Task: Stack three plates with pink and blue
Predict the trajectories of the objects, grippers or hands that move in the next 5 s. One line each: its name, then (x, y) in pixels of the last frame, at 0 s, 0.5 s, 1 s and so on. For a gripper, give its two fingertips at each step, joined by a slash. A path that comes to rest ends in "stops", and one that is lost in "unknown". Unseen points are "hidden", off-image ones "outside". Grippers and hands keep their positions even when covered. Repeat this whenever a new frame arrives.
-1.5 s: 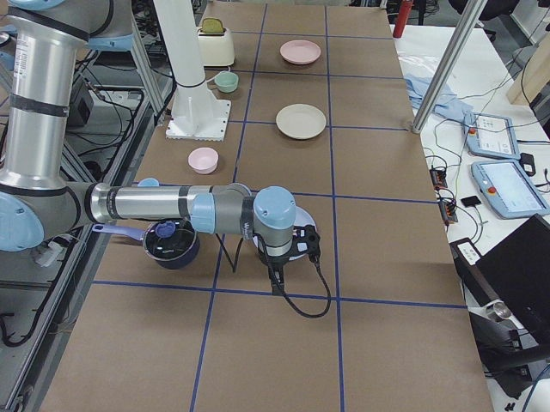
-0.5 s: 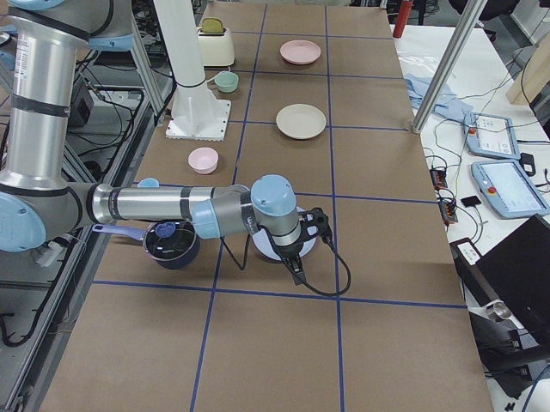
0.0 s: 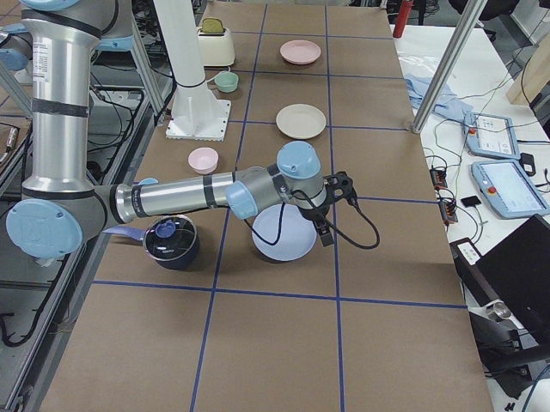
pink plate: (300, 51) (300, 51) (300, 51) (300, 51) (300, 51) (297, 54) (293, 56) (299, 57) (305, 60) (303, 81) (301, 102)
robot's left gripper: outside (319, 4)/(311, 11) (309, 25)/(304, 30) (304, 38)/(301, 43) (302, 45)/(299, 49) (300, 48)/(299, 50) (299, 49)/(298, 49) (305, 44)/(305, 44) (309, 53)/(309, 53) (305, 90)/(305, 90) (304, 100)/(304, 101)
robot's right gripper: (316, 215)/(327, 241) (315, 189)/(323, 214) stops

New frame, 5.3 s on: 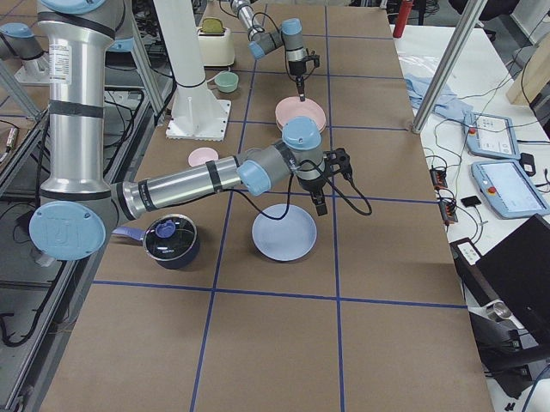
blue plate: (284, 233) (284, 233) (284, 233) (284, 232) (285, 232) (285, 232) (287, 224) (290, 210) (317, 151) (313, 124) (307, 115)
robot's left gripper: (301, 104)/(301, 104) (302, 98)/(302, 102) (314, 62)/(308, 68) (324, 36)/(315, 43) stops
robot's right gripper: (314, 188)/(322, 212) (313, 191)/(321, 215) (301, 209)/(306, 233) (290, 234)/(293, 255) (285, 244)/(287, 260) (283, 251)/(284, 266) (284, 258)/(284, 260) (292, 233)/(293, 234) (317, 173)/(317, 175) (315, 136)/(315, 137) (300, 134)/(300, 135)

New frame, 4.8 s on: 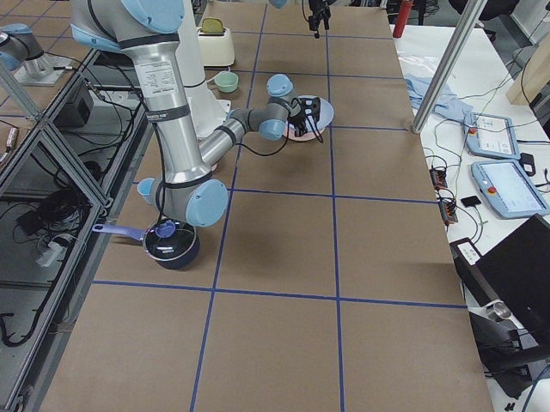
robot's left gripper: (325, 34)/(316, 42) (325, 35)/(316, 42) (325, 35)/(316, 42) (325, 35)/(316, 42) (325, 35)/(316, 42) (324, 34)/(315, 42) (326, 22)/(318, 31) outside/(317, 9) outside outside outside
robot's right gripper: (306, 132)/(306, 132) (296, 134)/(296, 135) (295, 133)/(295, 134) (298, 135)/(298, 136) (301, 134)/(300, 138) (309, 126)/(308, 141) (330, 144)/(334, 160) (333, 202)/(345, 224) (290, 262)/(297, 292) (278, 272)/(283, 303) (279, 271)/(283, 302)

